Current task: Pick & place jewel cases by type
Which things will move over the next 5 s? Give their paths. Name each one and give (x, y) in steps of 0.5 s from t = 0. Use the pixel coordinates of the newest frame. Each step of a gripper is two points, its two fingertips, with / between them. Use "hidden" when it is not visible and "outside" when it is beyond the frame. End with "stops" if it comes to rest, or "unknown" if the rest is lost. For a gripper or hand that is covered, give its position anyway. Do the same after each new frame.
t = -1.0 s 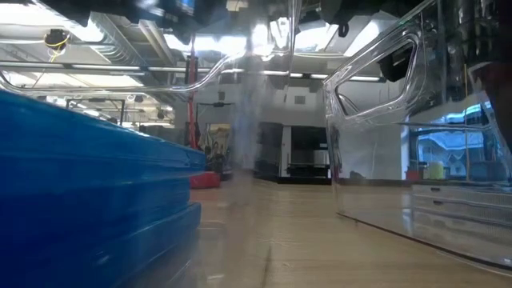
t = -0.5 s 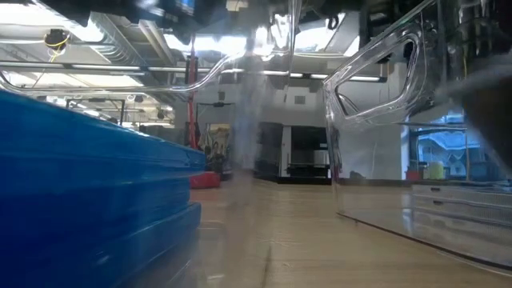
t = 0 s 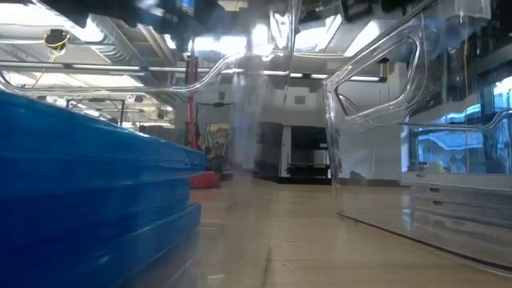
robot's left gripper: (237, 23)/(235, 16) (202, 1)/outside (161, 54)/(158, 47) (152, 82)/(150, 77) (154, 86)/(152, 81) (154, 88)/(153, 83) (154, 91)/(152, 87) (150, 78)/(149, 73) (148, 86)/(147, 81) stops
robot's right gripper: outside outside (352, 76)/(347, 90) (363, 101)/(371, 104) (380, 103)/(382, 107) (396, 79)/(393, 88) (398, 86)/(394, 92) stops

